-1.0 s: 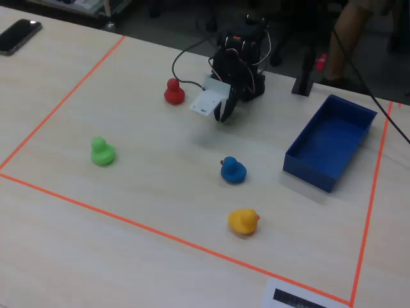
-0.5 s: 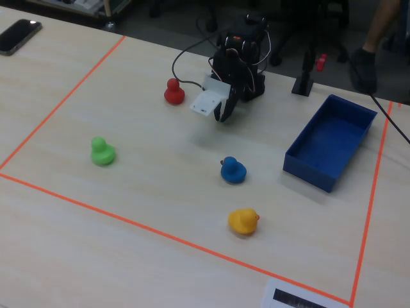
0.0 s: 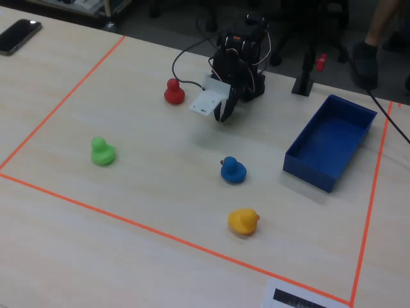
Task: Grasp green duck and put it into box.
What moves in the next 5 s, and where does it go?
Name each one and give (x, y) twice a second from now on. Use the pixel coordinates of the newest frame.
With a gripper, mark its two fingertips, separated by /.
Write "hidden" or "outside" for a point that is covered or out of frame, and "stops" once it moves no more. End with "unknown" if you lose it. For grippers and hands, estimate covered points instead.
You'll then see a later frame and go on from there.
gripper: (219, 121)/(220, 121) (219, 121)/(220, 121) (219, 121)/(220, 121) (219, 121)/(220, 121) (219, 121)/(220, 121) (219, 121)/(220, 122) (173, 104)/(186, 114) (84, 99)/(93, 117) (84, 127)/(92, 145) (96, 141)/(105, 159) (94, 153)/(102, 171)

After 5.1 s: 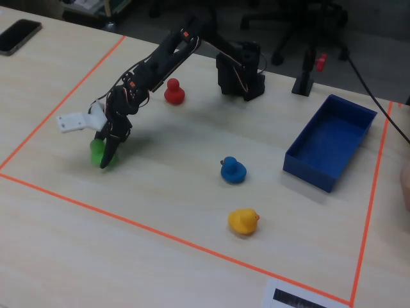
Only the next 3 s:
green rubber duck: (102, 154) (145, 127) (327, 110) hidden (324, 133) stops
gripper: (93, 155)/(99, 168) (128, 136)/(128, 138) (310, 118)/(314, 120) (329, 122)/(335, 123) (293, 123)/(323, 127) (199, 91)/(199, 91) (216, 123)/(216, 123)

